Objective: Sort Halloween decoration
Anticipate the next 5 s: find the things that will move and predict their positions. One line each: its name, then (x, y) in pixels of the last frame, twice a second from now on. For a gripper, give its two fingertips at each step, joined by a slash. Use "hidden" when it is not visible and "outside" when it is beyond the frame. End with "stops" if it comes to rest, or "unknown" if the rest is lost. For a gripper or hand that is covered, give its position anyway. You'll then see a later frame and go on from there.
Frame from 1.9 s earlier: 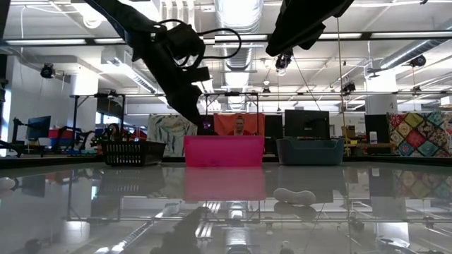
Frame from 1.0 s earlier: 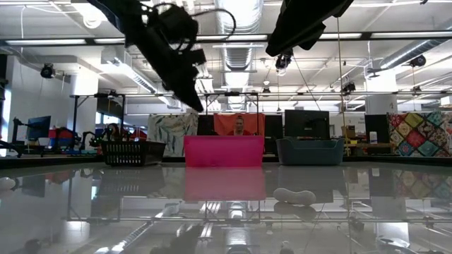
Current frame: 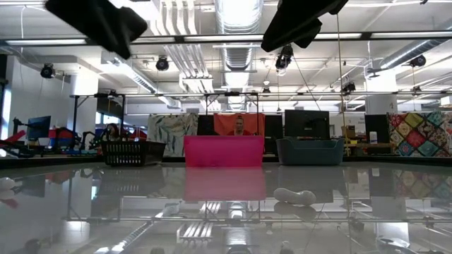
robot's left gripper: (128, 57)/(117, 52) (48, 96)/(22, 91) (20, 168)/outside (9, 183)/outside (13, 171)/(13, 171) (96, 92)/(96, 92) (131, 100)/(131, 100) (139, 127)/(139, 127) (141, 122)/(142, 124) (165, 69)/(166, 66) (160, 40)/(160, 35)
robot's right gripper: (267, 43)/(265, 49) (266, 41)/(264, 47) (267, 41)/(264, 48) (267, 42)/(264, 48) (278, 79)/(276, 83) (298, 96)/(295, 100) (298, 93)/(295, 98) (297, 92)/(294, 97) (294, 90)/(294, 96) (306, 81)/(308, 91) (304, 75)/(307, 88)

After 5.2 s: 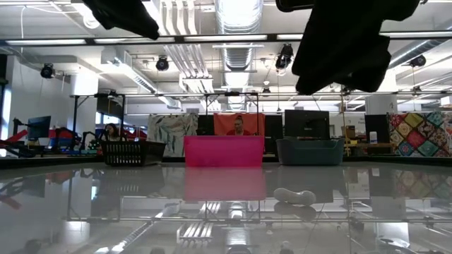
white ghost decoration: (295, 197) (295, 197) (295, 197) (294, 197) (294, 197) (290, 196) (288, 197) (247, 137) hidden hidden hidden
robot's left gripper: (157, 37)/(157, 32) (151, 24)/(150, 17) (152, 23)/(151, 16) (152, 23)/(151, 16) (152, 23)/(151, 17) (152, 24)/(152, 17) (152, 23)/(152, 16) (152, 20)/(151, 13) outside outside outside
robot's right gripper: (298, 77)/(300, 90) (320, 130)/(309, 131) (305, 181)/(292, 175) (288, 169)/(281, 166) (288, 171)/(279, 168) (301, 184)/(284, 177) (292, 210)/(280, 202) (271, 175)/(271, 175) (166, 78)/(166, 78) (142, 83)/(142, 83) (131, 96)/(131, 96)

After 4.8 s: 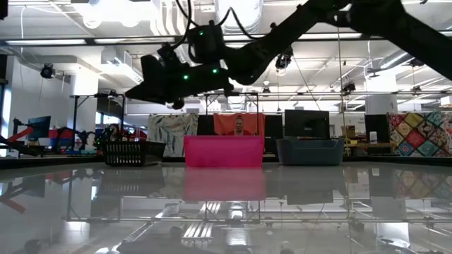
robot's left gripper: outside outside outside outside outside outside outside (124, 11)/(120, 8) (112, 15)/(108, 11) (108, 24)/(104, 20) (104, 37)/(100, 34)
robot's right gripper: (132, 92)/(132, 92) (134, 103)/(134, 103) (136, 107)/(136, 107) (137, 109)/(142, 111) (135, 78)/(139, 82) (186, 40)/(186, 44) (236, 23)/(234, 28) (269, 24)/(266, 29) (292, 23)/(289, 27) (304, 20)/(301, 24) (323, 22)/(319, 26)

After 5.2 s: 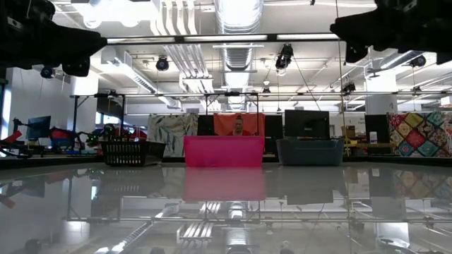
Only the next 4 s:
robot's left gripper: (105, 41)/(100, 38) (104, 40)/(99, 37) (108, 48)/(104, 44) stops
robot's right gripper: (332, 22)/(329, 26) (357, 33)/(352, 36) (353, 59)/(350, 60) (353, 59)/(349, 61) (354, 61)/(351, 64) (356, 67)/(352, 71) (355, 71)/(352, 75) stops

